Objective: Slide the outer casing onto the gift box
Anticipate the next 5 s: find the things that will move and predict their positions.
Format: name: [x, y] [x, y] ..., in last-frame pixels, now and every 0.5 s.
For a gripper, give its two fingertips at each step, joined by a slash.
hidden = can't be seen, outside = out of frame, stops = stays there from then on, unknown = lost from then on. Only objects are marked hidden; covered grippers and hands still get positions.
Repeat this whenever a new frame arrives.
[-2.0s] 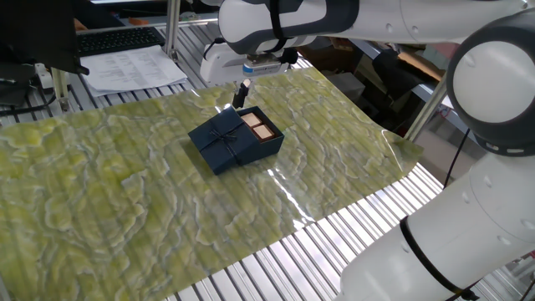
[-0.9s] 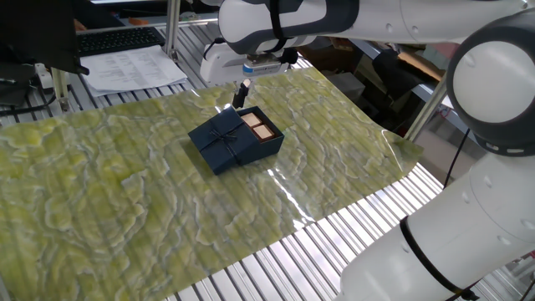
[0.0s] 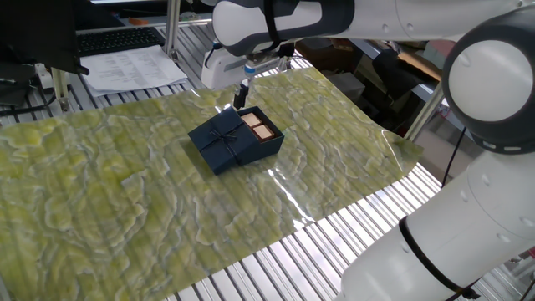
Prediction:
white gripper with black fingers: [236, 108]/[240, 107] [236, 108]/[240, 107] [236, 109]/[240, 108] [235, 111]/[240, 110] [235, 113]/[240, 112] [235, 114]/[240, 113] [235, 114]/[240, 113] [235, 114]/[240, 113] [235, 115]/[240, 114] [230, 121]/[235, 120] [227, 125]/[232, 124]

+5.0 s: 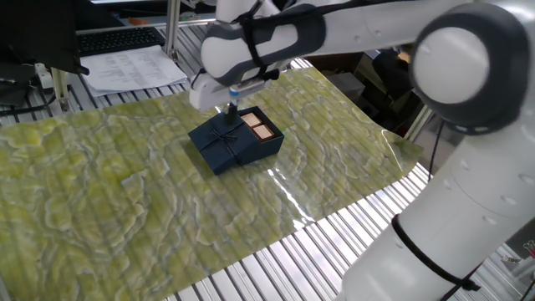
white gripper with black fingers: [227, 125]/[232, 124] [216, 131]/[220, 130] [209, 133]/[214, 132] [195, 138]/[200, 137] [189, 144]/[194, 142] [186, 150]/[190, 148] [187, 152]/[191, 150] [189, 155]/[193, 153] [192, 157]/[196, 155] [194, 157]/[198, 155] [196, 154]/[200, 152]

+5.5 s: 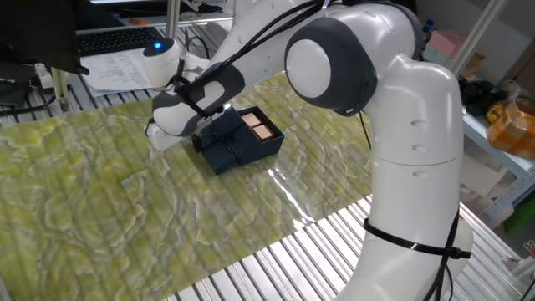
navy gift box lid with bow: [225, 140] [225, 140] [225, 140] [225, 140] [225, 139] [226, 139] [228, 137] [233, 135] [238, 132] [242, 131] [247, 129]
white gripper with black fingers: [197, 151]/[201, 149] [198, 144]/[202, 142] [196, 148]/[201, 146] [194, 155]/[199, 153] [195, 156]/[199, 154] [197, 156]/[201, 154] [198, 155]/[202, 152] [202, 150]/[206, 147] [207, 146]/[211, 143] [211, 143]/[216, 140] [216, 140]/[220, 137]

